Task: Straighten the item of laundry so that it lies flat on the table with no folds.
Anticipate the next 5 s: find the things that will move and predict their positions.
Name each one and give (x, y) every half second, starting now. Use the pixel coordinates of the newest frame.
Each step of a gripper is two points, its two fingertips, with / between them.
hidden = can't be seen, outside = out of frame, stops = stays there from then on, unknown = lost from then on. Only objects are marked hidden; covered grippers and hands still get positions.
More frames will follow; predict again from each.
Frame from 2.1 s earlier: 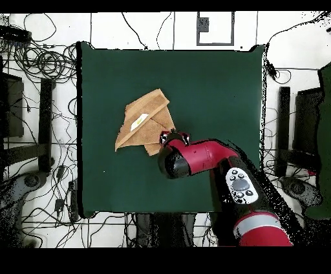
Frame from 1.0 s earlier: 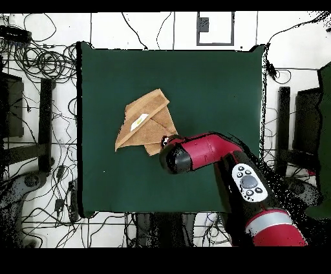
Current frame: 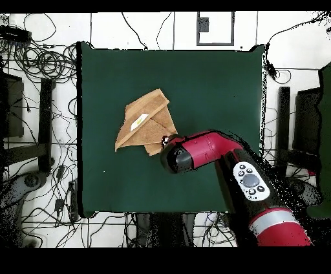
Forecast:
gripper: (172, 137)/(182, 137) (170, 135)/(180, 135) (171, 138)/(181, 138) (170, 144)/(180, 144) (166, 147)/(176, 146) (167, 146)/(176, 145) (172, 141)/(182, 140) (178, 137)/(188, 136) (177, 138)/(187, 137) (177, 139)/(187, 138) (174, 143)/(183, 142)

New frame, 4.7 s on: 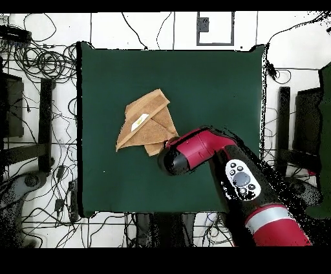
gripper: (176, 140)/(186, 139) (173, 145)/(183, 143) (173, 145)/(183, 143) (174, 144)/(184, 143) (174, 143)/(183, 141) (173, 142)/(182, 141) (179, 141)/(179, 141) (181, 140)/(181, 140) (181, 138)/(181, 138) (181, 137)/(181, 137) (177, 140)/(177, 140)

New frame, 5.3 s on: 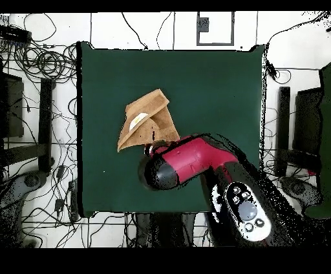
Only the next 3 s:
tan towel with white label: (148, 124) (145, 136) (141, 153) (137, 165) (139, 164) (140, 163) (140, 161)
gripper: (162, 144)/(162, 144) (135, 165)/(135, 165) (117, 192)/(117, 192) (128, 197)/(128, 197) (131, 201)/(131, 201) (131, 196)/(131, 196) (146, 187)/(146, 187)

